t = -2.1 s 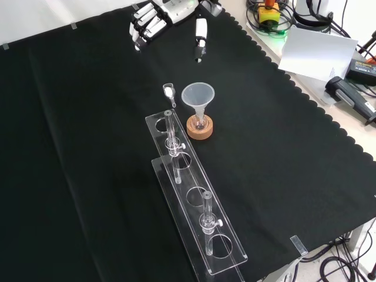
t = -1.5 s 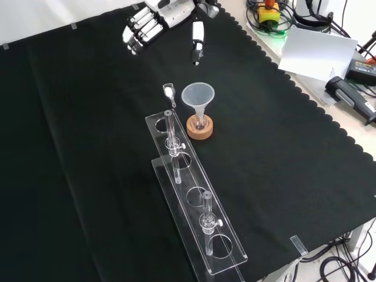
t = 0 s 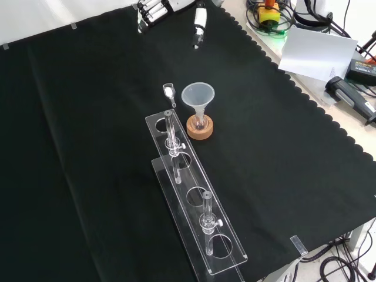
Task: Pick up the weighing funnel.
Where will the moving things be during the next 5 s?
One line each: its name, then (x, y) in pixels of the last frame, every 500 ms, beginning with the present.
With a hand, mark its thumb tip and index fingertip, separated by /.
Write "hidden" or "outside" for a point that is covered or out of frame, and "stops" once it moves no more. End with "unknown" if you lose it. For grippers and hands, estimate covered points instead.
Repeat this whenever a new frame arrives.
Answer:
white five-fingered robot hand: (196, 48)/(141, 32) (198, 55)/(145, 42) (198, 60)/(147, 48) (196, 65)/(147, 53) (192, 72)/(146, 61) (191, 74)/(146, 63) (191, 78)/(147, 68) (190, 84)/(146, 75) (187, 87)/(145, 80) (187, 90)/(148, 86) (188, 92)/(152, 91)

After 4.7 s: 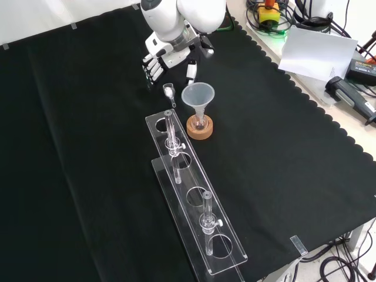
glass weighing funnel with white powder: (170, 93) (170, 93) (170, 93) (170, 93) (169, 94) (166, 94) (167, 91) (169, 88) (170, 85) (169, 82) (167, 78)
white five-fingered robot hand: (187, 91)/(150, 89) (189, 93)/(153, 93) (188, 94)/(155, 94) (188, 94)/(157, 95) (184, 96)/(156, 97) (178, 95)/(153, 96) (178, 92)/(155, 93) (178, 90)/(158, 88) (179, 87)/(160, 83) (178, 84)/(158, 80) (177, 81)/(157, 76)

